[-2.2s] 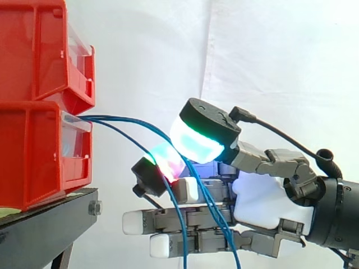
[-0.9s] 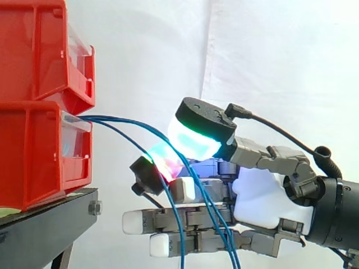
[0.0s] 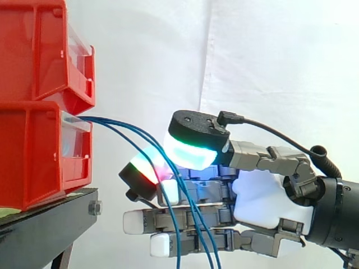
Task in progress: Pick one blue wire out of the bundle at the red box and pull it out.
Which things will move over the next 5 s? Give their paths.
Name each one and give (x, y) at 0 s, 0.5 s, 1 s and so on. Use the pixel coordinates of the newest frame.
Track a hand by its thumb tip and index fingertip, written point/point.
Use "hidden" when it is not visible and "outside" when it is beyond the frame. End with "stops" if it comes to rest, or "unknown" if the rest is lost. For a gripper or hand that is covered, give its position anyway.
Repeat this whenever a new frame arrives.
blue wire with white tag: (170, 163) (172, 162) (177, 157) (181, 155) (183, 159) (184, 161) (181, 163) (178, 165) (176, 164) (181, 161) (181, 160)
blue wire: (172, 161) (174, 160) (177, 155) (179, 153) (182, 157) (183, 159) (181, 158) (178, 157) (174, 159) (178, 157) (179, 157)
five-fingered robot hand: (173, 155)/(162, 152) (185, 136)/(163, 151) (185, 145)/(169, 148) (186, 152)/(174, 149) (186, 154)/(176, 152) (187, 156)/(177, 153) (187, 162)/(174, 157) (187, 167)/(171, 160) (181, 162)/(169, 160) (185, 153)/(171, 159) (185, 154)/(171, 158)

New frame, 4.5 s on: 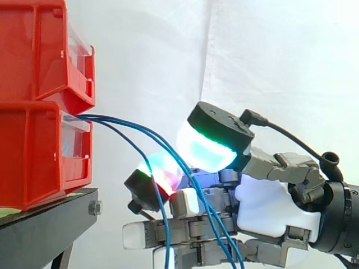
five-fingered robot hand: (185, 153)/(171, 159) (185, 154)/(171, 158) (185, 155)/(172, 157) (186, 156)/(173, 156) (184, 142)/(173, 156) (184, 152)/(174, 156) (191, 161)/(175, 151) (186, 147)/(178, 151) (186, 136)/(174, 154) (186, 132)/(173, 155) (186, 140)/(175, 154)

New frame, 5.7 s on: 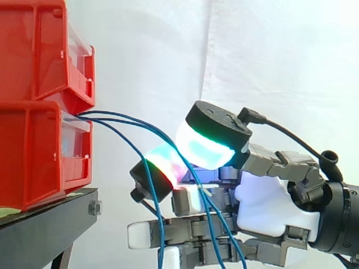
blue wire with white tag: (183, 158) (188, 152) (197, 147) (205, 148) (206, 147) (205, 149) (200, 154) (196, 155) (192, 156) (193, 161) (194, 162)
blue wire: (179, 154) (183, 147) (193, 144) (203, 147) (203, 145) (200, 146) (194, 150) (192, 151) (191, 153) (192, 158) (193, 160)
five-fingered robot hand: (185, 152)/(178, 152) (185, 141)/(179, 142) (187, 131)/(183, 134) (189, 130)/(185, 135) (192, 126)/(186, 135) (195, 130)/(188, 139) (193, 141)/(188, 145) (191, 143)/(185, 146) (188, 145)/(183, 147) (186, 149)/(181, 152) (185, 150)/(180, 153)

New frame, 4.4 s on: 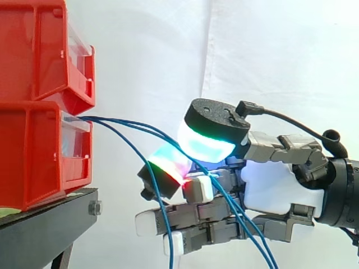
blue wire with white tag: (193, 160) (192, 163) (199, 161) (208, 153) (213, 147) (212, 145) (211, 143) (210, 142) (210, 143) (207, 146) (203, 147)
blue wire: (192, 157) (192, 161) (198, 159) (202, 153) (204, 149) (206, 146) (208, 144) (208, 144) (207, 145) (204, 146) (202, 146)
five-fingered robot hand: (187, 148)/(181, 152) (185, 151)/(180, 154) (185, 147)/(181, 151) (184, 137)/(181, 144) (185, 129)/(183, 140) (187, 123)/(187, 139) (187, 118)/(189, 138) (186, 116)/(189, 138) (184, 121)/(188, 138) (186, 125)/(188, 139) (187, 128)/(186, 139)

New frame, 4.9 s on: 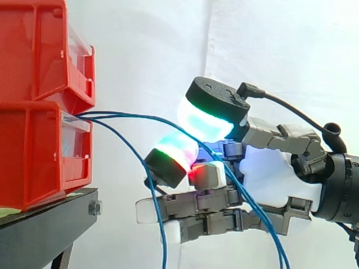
blue wire with white tag: (205, 147) (197, 149) (193, 152) (193, 153) (197, 151) (202, 147) (203, 145) (200, 147) (199, 147) (197, 147) (194, 148)
five-fingered robot hand: (187, 126)/(187, 139) (190, 133)/(184, 140) (191, 136)/(181, 140) (189, 129)/(180, 139) (189, 123)/(182, 138) (188, 124)/(185, 136) (188, 125)/(186, 136) (187, 126)/(185, 137) (186, 127)/(185, 137) (185, 128)/(183, 138) (184, 130)/(173, 138)

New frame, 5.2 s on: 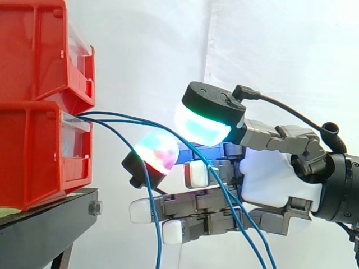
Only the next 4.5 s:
blue wire with white tag: (194, 149) (196, 148) (198, 148) (200, 147) (201, 146) (198, 146) (194, 147) (192, 147) (190, 149) (188, 150)
blue wire: (195, 151) (201, 146) (205, 144) (205, 143) (205, 142) (203, 141) (200, 140) (200, 139) (206, 141) (206, 143)
five-fingered robot hand: (183, 131)/(168, 137) (185, 128)/(181, 138) (185, 118)/(186, 138) (184, 115)/(187, 137) (182, 118)/(187, 136) (183, 120)/(184, 133) (184, 123)/(181, 129) (184, 124)/(179, 126) (181, 113)/(178, 126) (180, 111)/(177, 127)

